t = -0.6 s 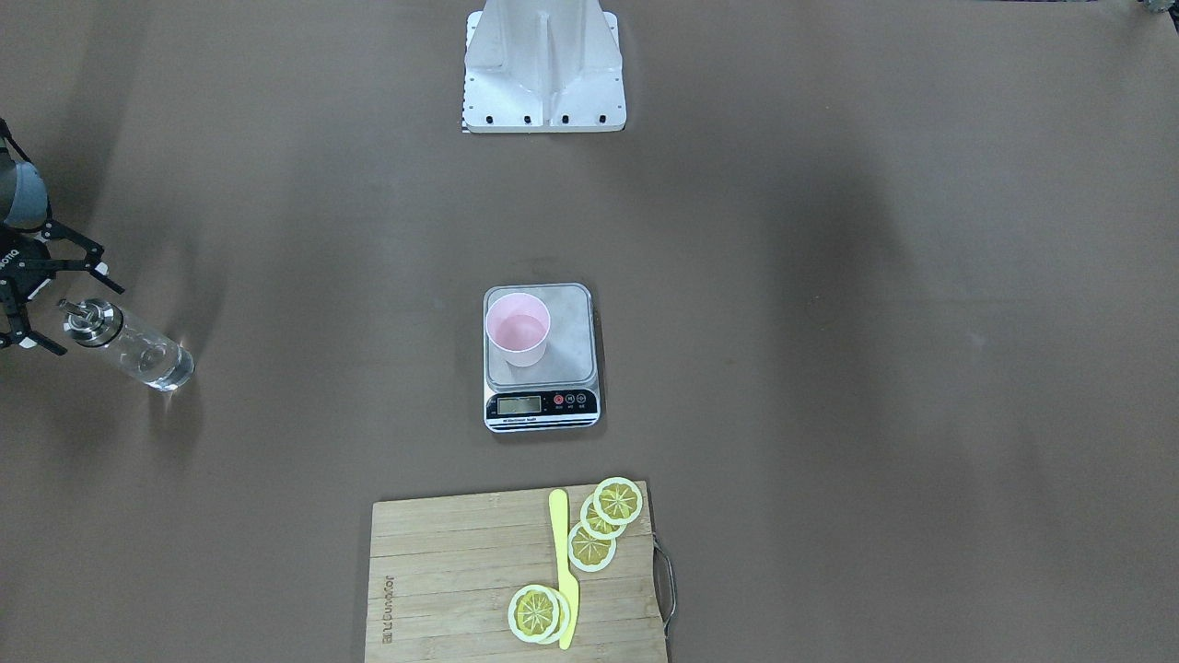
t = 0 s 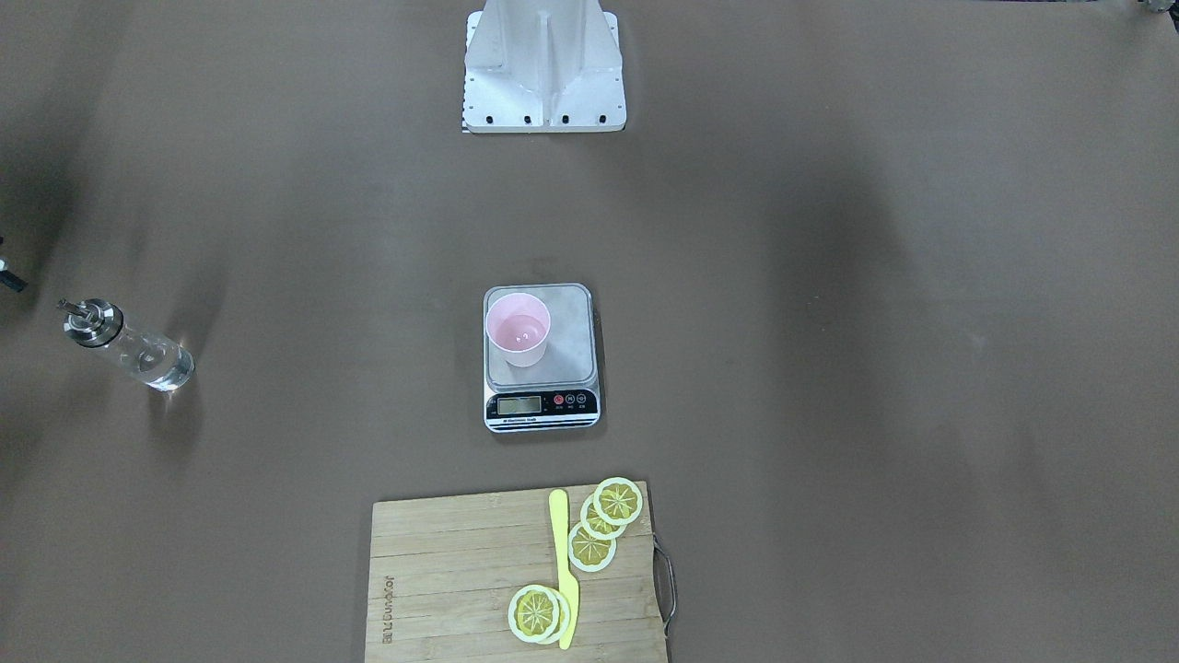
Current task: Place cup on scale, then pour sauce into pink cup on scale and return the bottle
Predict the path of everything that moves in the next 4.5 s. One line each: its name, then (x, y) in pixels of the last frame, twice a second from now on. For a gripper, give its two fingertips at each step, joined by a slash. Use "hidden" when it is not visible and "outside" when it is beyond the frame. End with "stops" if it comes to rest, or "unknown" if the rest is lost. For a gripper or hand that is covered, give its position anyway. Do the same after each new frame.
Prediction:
robot's right gripper: (26, 290)/outside outside outside outside outside outside outside outside outside outside

